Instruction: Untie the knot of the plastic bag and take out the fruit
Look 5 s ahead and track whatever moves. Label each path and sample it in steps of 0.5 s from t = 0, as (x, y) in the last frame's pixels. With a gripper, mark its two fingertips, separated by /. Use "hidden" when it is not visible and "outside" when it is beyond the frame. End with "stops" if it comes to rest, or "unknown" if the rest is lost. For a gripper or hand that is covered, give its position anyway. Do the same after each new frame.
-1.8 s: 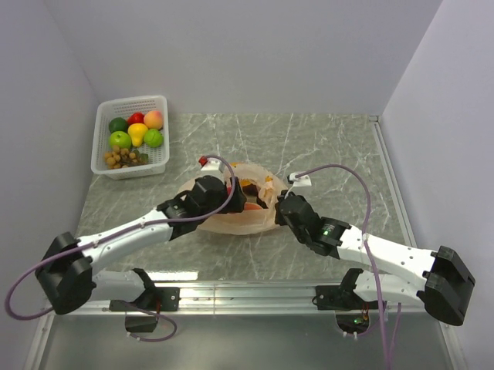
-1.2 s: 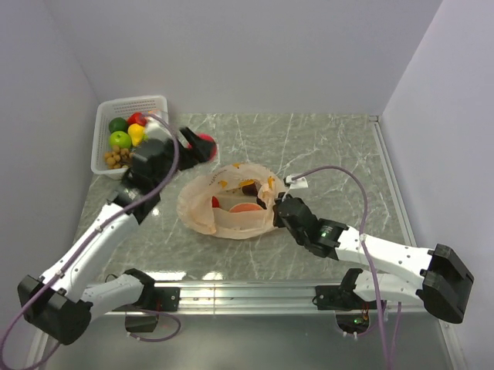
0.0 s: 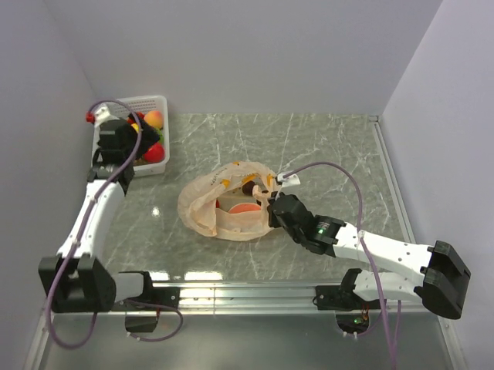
translucent orange plastic bag: (229, 201) (229, 200) (235, 200) (236, 201) (240, 201) stops
round black plum: (262, 201) (262, 200) (263, 201) (264, 200) hidden (266, 206) (252, 200) hidden (135, 152) stops
robot's left gripper: (135, 147)/(155, 131) (205, 178)/(227, 174) (238, 200)/(248, 200) (244, 197)/(263, 198) (258, 195)/(278, 197) (259, 201)/(274, 202) (245, 196)/(261, 199) (167, 137)/(181, 130) (129, 152)/(145, 139) (134, 148)/(156, 133) (223, 198)/(246, 199)
robot's right gripper: (268, 207)/(268, 207) (267, 203)/(267, 203) (278, 208)/(278, 208) (277, 213)/(277, 213) (273, 213)/(273, 213) (277, 213)/(277, 213) (286, 205)/(286, 205) (280, 205)/(280, 205) (278, 204)/(278, 204) (281, 203)/(281, 203) (282, 202)/(282, 202)

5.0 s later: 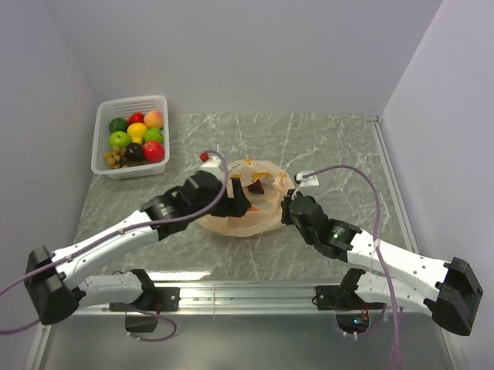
translucent orange plastic bag: (242, 198) (241, 200) (242, 198) (242, 198) (243, 198) (242, 198) (241, 198) (241, 198) (239, 198) (229, 200) (222, 206)
small dark maroon fruit: (256, 187) hidden hidden hidden hidden hidden (157, 160) stops
watermelon slice: (245, 211) (247, 211) (246, 210) (246, 210) (246, 210) (246, 210) (246, 210) (246, 210) hidden (238, 209) (234, 210)
robot's left gripper: (227, 201)/(249, 203) (242, 197)/(262, 198) (245, 184)/(264, 183) (245, 188)/(257, 187) (239, 194)/(252, 194) (150, 137)/(160, 129) (129, 149)/(147, 132) (185, 165)/(208, 157) (240, 204)/(258, 205) (198, 207)/(219, 203) (190, 218)/(214, 212)
robot's right gripper: (282, 202)/(282, 202) (280, 209)/(280, 209) (271, 213)/(271, 213) (276, 209)/(276, 209) (286, 206)/(286, 206) (284, 208)/(284, 208) (283, 208)/(283, 208) (280, 203)/(280, 203) (281, 204)/(281, 204) (280, 214)/(280, 214) (274, 220)/(274, 220)

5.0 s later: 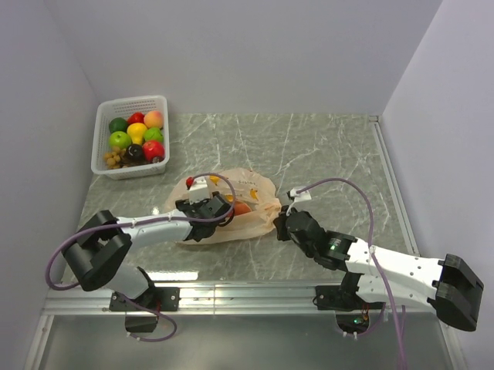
translucent orange plastic bag: (222, 207) (220, 204) (219, 202) (220, 200) (226, 200) (222, 201) (222, 201) (224, 202) (227, 202) (232, 204) (232, 208)
red and yellow apple: hidden hidden hidden hidden (215, 185) (155, 146) hidden (137, 136) stops
robot's left gripper: (189, 217)/(213, 211) (190, 206)/(215, 198) (189, 199)/(212, 190) (200, 196)/(219, 192) (209, 187)/(229, 185) (138, 138)/(153, 125) (129, 141)/(149, 124) (223, 197)/(237, 197) (220, 200)/(244, 204) (227, 203)/(250, 208) (230, 211)/(242, 212)
robot's right gripper: (274, 220)/(274, 220) (269, 216)/(269, 216) (258, 222)/(258, 222) (260, 216)/(260, 216) (271, 209)/(271, 209) (268, 211)/(268, 211) (269, 212)/(269, 212) (271, 212)/(271, 212) (277, 221)/(277, 221) stops

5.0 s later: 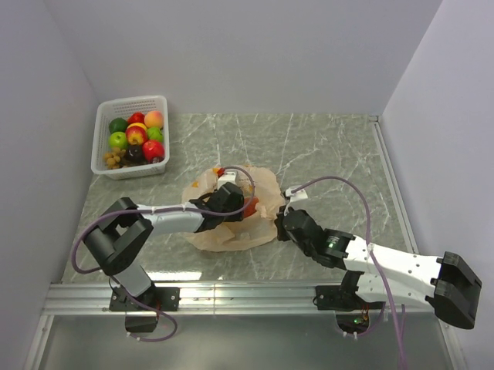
translucent orange plastic bag: (232, 208) (229, 217) (226, 222) (225, 220) (225, 220) (225, 220) (246, 208) (268, 196) (293, 189) (294, 199) (293, 214)
watermelon slice: (242, 208) (237, 211) (237, 207) (218, 169) (170, 128) (154, 145) stops
robot's left gripper: (230, 212)/(241, 212) (222, 220)/(229, 220) (221, 208)/(229, 209) (204, 174)/(211, 173) (143, 138)/(151, 133) (124, 149)/(146, 138) (127, 148)/(150, 134) (143, 159)/(167, 148) (133, 174)/(163, 169) (93, 204)/(122, 193) (82, 208)/(112, 197)
robot's right gripper: (276, 220)/(276, 220) (281, 207)/(281, 207) (276, 212)/(276, 212) (282, 216)/(282, 216) (283, 215)/(283, 215) (281, 217)/(281, 217) (283, 205)/(283, 205) (318, 177)/(318, 177) (345, 175)/(356, 180) (350, 182)/(376, 190) (353, 193)/(380, 197)

